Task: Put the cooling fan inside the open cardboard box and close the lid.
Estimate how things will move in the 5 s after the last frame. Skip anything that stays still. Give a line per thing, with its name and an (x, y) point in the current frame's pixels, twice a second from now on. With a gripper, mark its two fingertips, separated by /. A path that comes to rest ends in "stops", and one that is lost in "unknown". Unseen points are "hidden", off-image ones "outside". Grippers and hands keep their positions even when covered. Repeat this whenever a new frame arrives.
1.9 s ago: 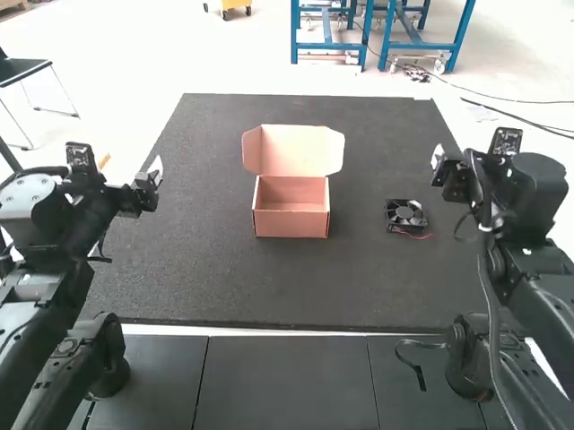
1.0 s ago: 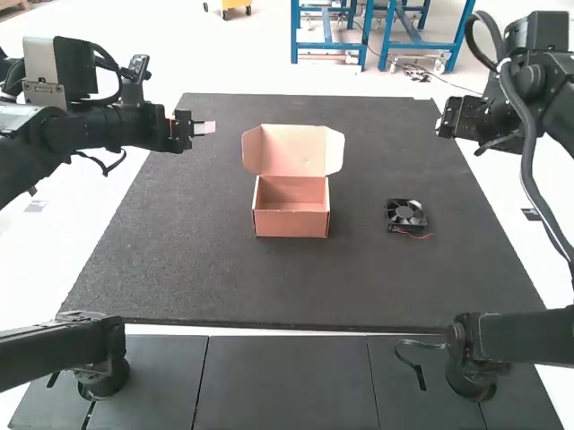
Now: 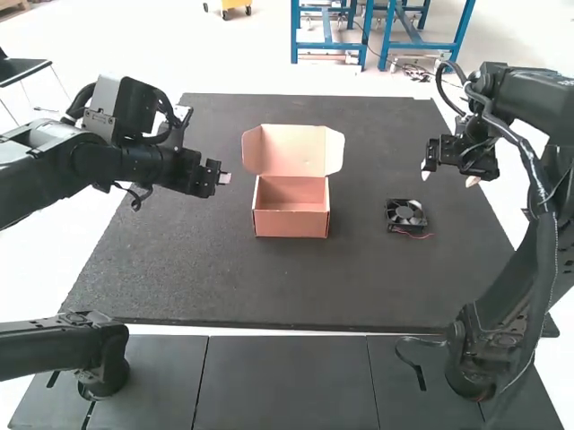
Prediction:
black cooling fan: (405, 216) (405, 216) (405, 216) (405, 216) (405, 216) (405, 216) (405, 216) (405, 216) (402, 210) (405, 191) (381, 190)
robot's left gripper: (188, 162)/(229, 174) (177, 155)/(219, 167) (175, 152)/(217, 163) (175, 151)/(217, 163) (175, 151)/(217, 162) (175, 151)/(217, 162) (172, 151)/(214, 161) (168, 148)/(211, 157) stops
robot's right gripper: (428, 177)/(467, 181) (421, 192)/(458, 197) (425, 210)/(461, 214) (422, 213)/(457, 216) (421, 210)/(456, 213) (423, 214)/(453, 217) (420, 217)/(450, 219) (421, 217)/(424, 217) (419, 217)/(419, 217) (427, 185)/(427, 185) (414, 195)/(414, 195)

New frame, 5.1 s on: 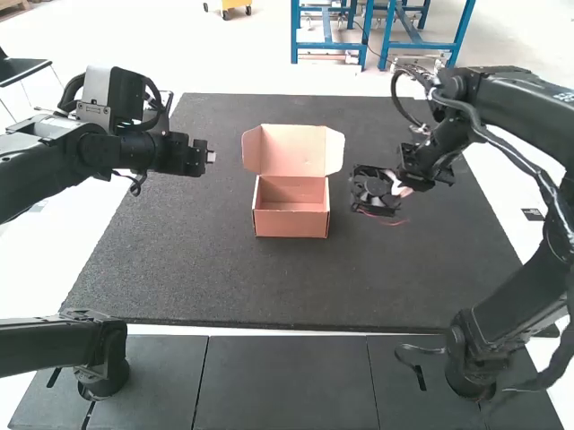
black cooling fan: (375, 191) (317, 191) (303, 200) (295, 202) (294, 194) (292, 185) (289, 185) (295, 182) (294, 187) (290, 184) (286, 189)
robot's right gripper: (399, 194)/(399, 194) (341, 196)/(341, 196) (328, 194)/(328, 194) (312, 200)/(312, 200) (308, 197)/(308, 197) (313, 184)/(313, 184) (309, 183)/(309, 183) (314, 182)/(314, 182) (313, 190)/(313, 190) (306, 186)/(306, 186) (305, 190)/(305, 190)

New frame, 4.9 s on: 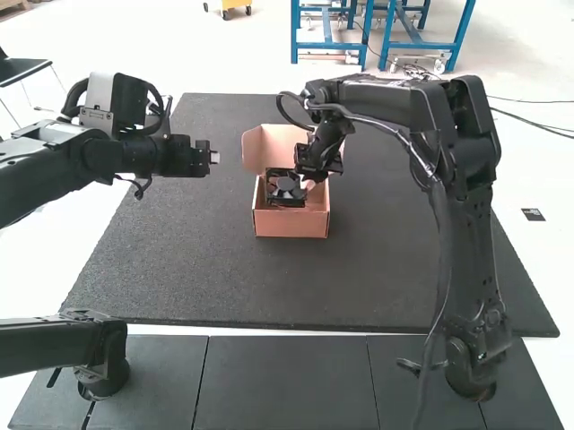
black cooling fan: (286, 187) (287, 194) (289, 201) (289, 211) stops
robot's left gripper: (176, 156)/(217, 157) (176, 157)/(218, 157) (176, 157)/(218, 157) (177, 157)/(218, 157) (177, 156)/(218, 155) (183, 150)/(224, 149) (174, 149)/(216, 149) (175, 150)/(216, 151) (175, 151)/(215, 152) (183, 153)/(222, 154) (199, 146)/(237, 147)
robot's right gripper: (305, 188)/(305, 188) (305, 194)/(305, 194) (311, 203)/(311, 203) (301, 195)/(315, 197) (287, 175)/(316, 179) (300, 142)/(330, 141) (327, 146)/(356, 139) (331, 145)/(358, 140) (331, 154)/(357, 151) (328, 147)/(354, 144) (329, 148)/(352, 145)

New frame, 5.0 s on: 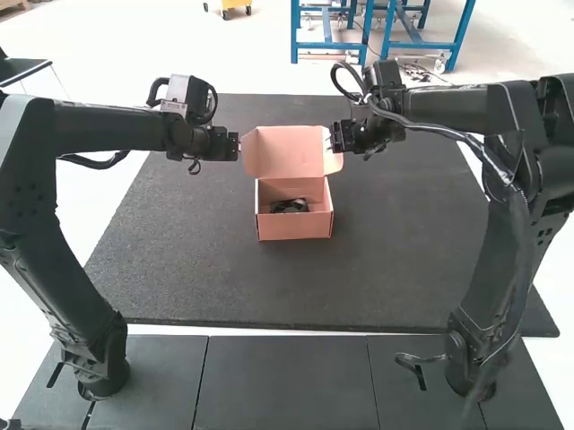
robot's left gripper: (199, 146)/(237, 147) (211, 147)/(248, 149) (211, 148)/(249, 151) (211, 149)/(248, 152) (211, 149)/(248, 152) (211, 149)/(248, 152) (212, 150)/(250, 152) (212, 150)/(250, 152) (212, 151)/(249, 154) (209, 149)/(247, 152) (218, 155)/(256, 159)
robot's right gripper: (329, 148)/(352, 145) (330, 141)/(349, 139) (333, 145)/(345, 144) (335, 139)/(342, 139) (336, 138)/(341, 138) (337, 137)/(339, 137) (337, 137)/(337, 137) (332, 138)/(332, 138) (325, 142)/(325, 142) (325, 149)/(325, 149) (326, 152)/(326, 152)

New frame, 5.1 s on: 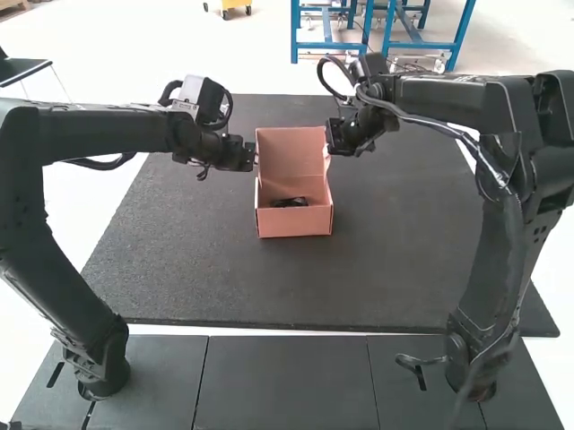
pink cardboard box: (292, 183) (293, 188) (293, 190) (293, 191) (293, 191) (293, 191) (293, 194) (294, 201) (294, 208) stops
robot's left gripper: (218, 156)/(256, 160) (213, 150)/(251, 154) (208, 145)/(248, 148) (207, 132)/(247, 134) (216, 121)/(255, 122) (229, 126)/(266, 129) (232, 140)/(269, 143) (235, 156)/(271, 160) (236, 171)/(271, 175) (244, 187)/(278, 194) (243, 196)/(277, 203)
robot's right gripper: (327, 154)/(327, 154) (329, 167)/(329, 167) (322, 176)/(341, 174) (318, 150)/(350, 149) (319, 125)/(352, 124) (316, 126)/(350, 124) (317, 126)/(350, 124) (316, 126)/(349, 125) (315, 125)/(349, 124) (315, 124)/(348, 123) (316, 134)/(349, 133)

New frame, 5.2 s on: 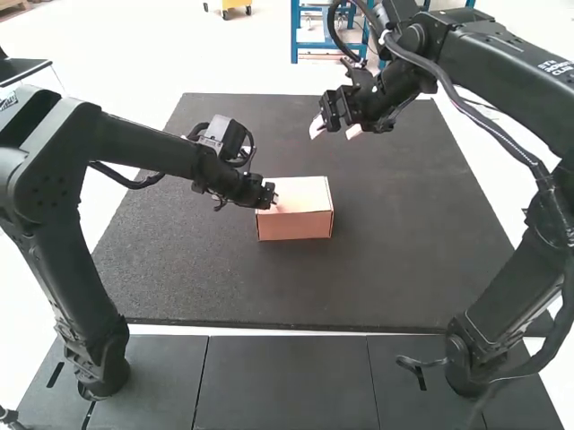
robot's left gripper: (244, 195)/(278, 201) (239, 183)/(274, 187) (205, 136)/(243, 134) (184, 143)/(222, 141) (157, 162)/(197, 162) (145, 169)/(188, 174) (130, 177)/(177, 185) (141, 184)/(187, 197) (148, 198)/(191, 211) (139, 197)/(183, 209) (139, 197)/(183, 209)
robot's right gripper: (316, 134)/(349, 132) (315, 132)/(348, 131) (329, 134)/(362, 132) (370, 112)/(404, 113) (391, 147)/(427, 152) (401, 168)/(438, 175) (413, 180)/(453, 183) (413, 198)/(454, 200) (420, 207)/(463, 208) (419, 207)/(461, 208) (424, 207)/(467, 209)

